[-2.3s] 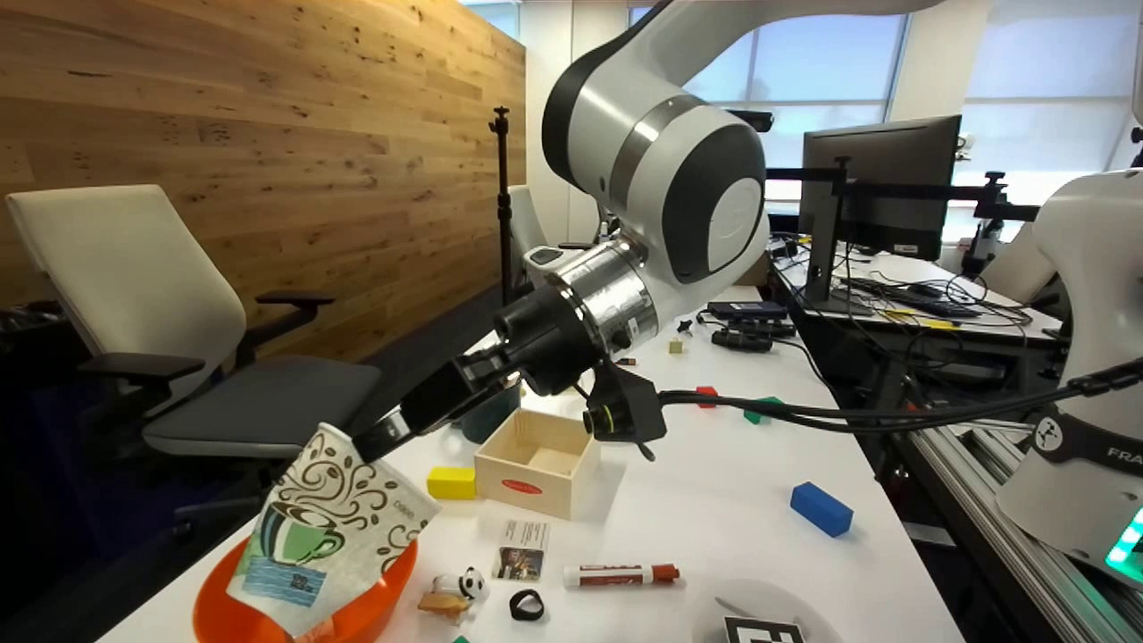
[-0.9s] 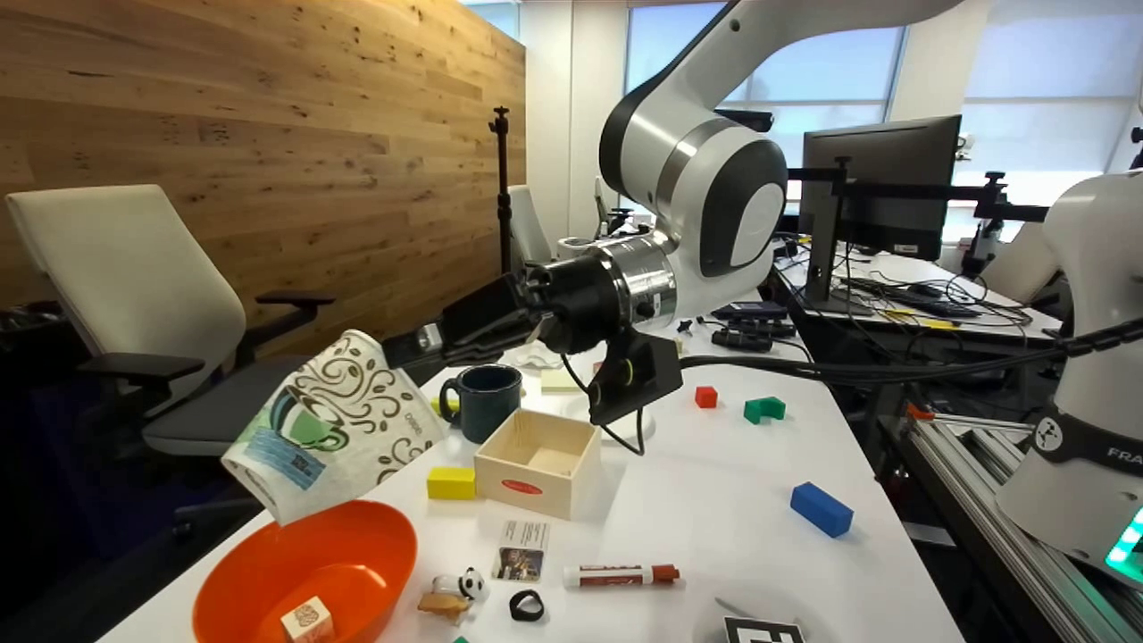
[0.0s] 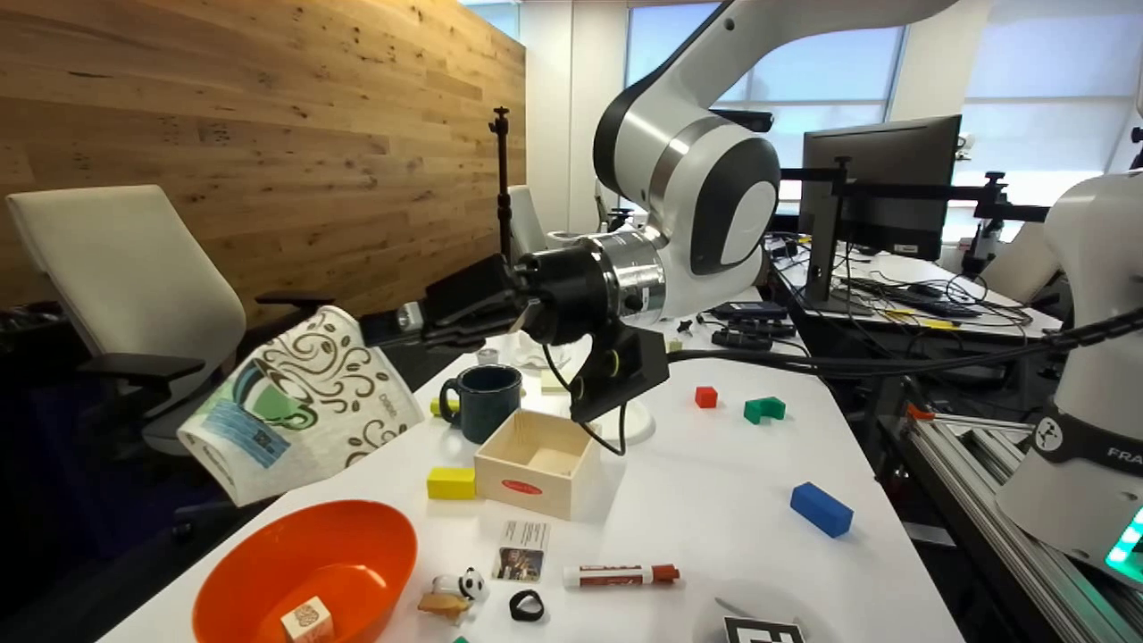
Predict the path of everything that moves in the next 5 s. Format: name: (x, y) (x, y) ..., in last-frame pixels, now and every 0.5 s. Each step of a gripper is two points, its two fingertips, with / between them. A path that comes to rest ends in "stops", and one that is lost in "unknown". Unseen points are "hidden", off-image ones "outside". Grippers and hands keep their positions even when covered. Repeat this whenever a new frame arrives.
patterned paper cup: (300, 407) (271, 397) (241, 386) (216, 378) (201, 374) (190, 360) (182, 343) (173, 325) (186, 356) stops
gripper: (366, 344)/(366, 342) (330, 331)/(330, 329) (309, 325)/(309, 323) (304, 316)/(305, 314) (296, 316)/(296, 313) (287, 293)/(288, 290) (284, 270)/(285, 266) (285, 271)/(286, 268) (292, 308)/(293, 305) stops

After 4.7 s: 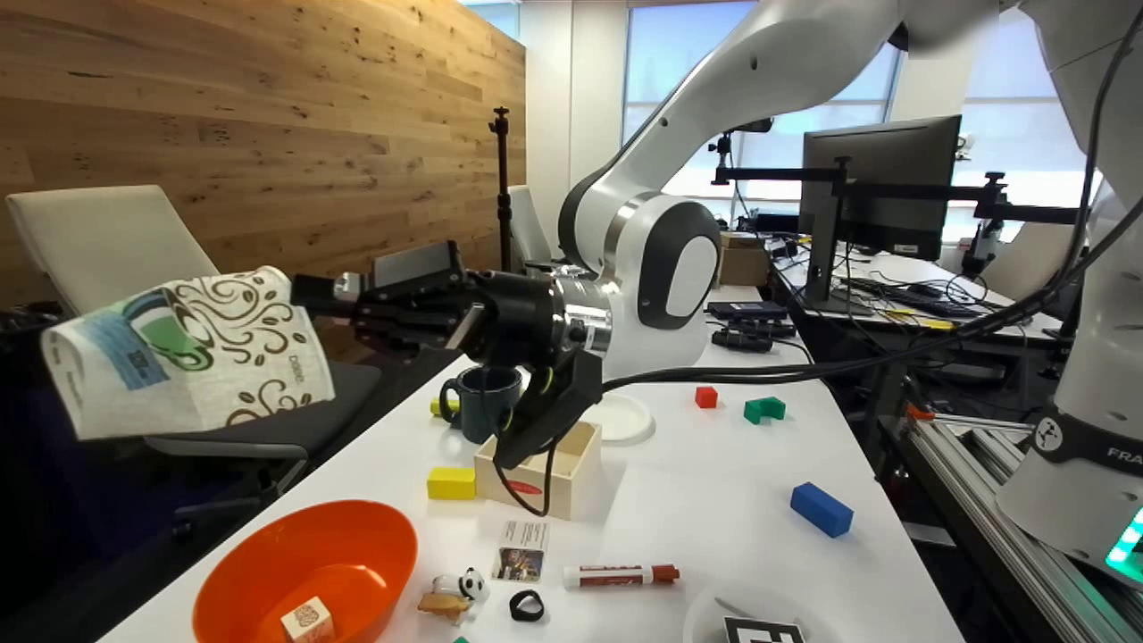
patterned paper cup: (193, 355) (187, 361) (178, 351) (173, 316) (164, 288) (154, 271) (148, 253) (152, 262) (199, 327) (340, 379) (425, 416)
small colorful beads: hidden hidden hidden hidden hidden hidden hidden (339, 509) (305, 595) stops
small black strap loop: (527, 606) (527, 606) (527, 606) (527, 606) (527, 606) (527, 606) (527, 605) (535, 602) (561, 604) stops
gripper: (293, 302)/(294, 299) (290, 306)/(291, 303) (283, 295)/(283, 292) (283, 270)/(283, 266) (281, 248)/(282, 244) (279, 241)/(280, 238) (276, 226)/(277, 222) (279, 230)/(280, 226) (287, 287)/(287, 284) (401, 338)/(401, 336) (445, 377)/(445, 376)

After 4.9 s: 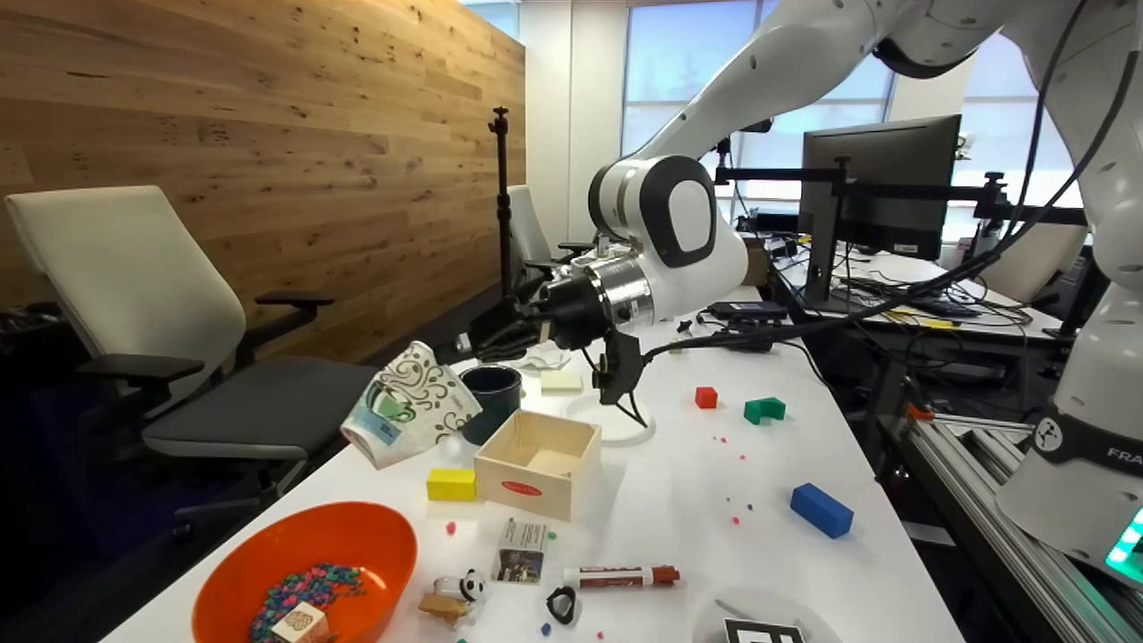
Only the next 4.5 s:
patterned paper cup: (413, 405) (460, 444) (532, 424) (575, 410) (569, 434) (553, 467) (536, 501) (529, 504) stops
gripper: (439, 362)/(439, 362) (463, 394)/(463, 394) (531, 368)/(531, 370) (575, 368)/(576, 371) (573, 458)/(574, 461) (541, 475)/(541, 479) (530, 492)/(530, 495) (519, 479)/(519, 482) (514, 490)/(514, 493) (508, 455)/(500, 492)

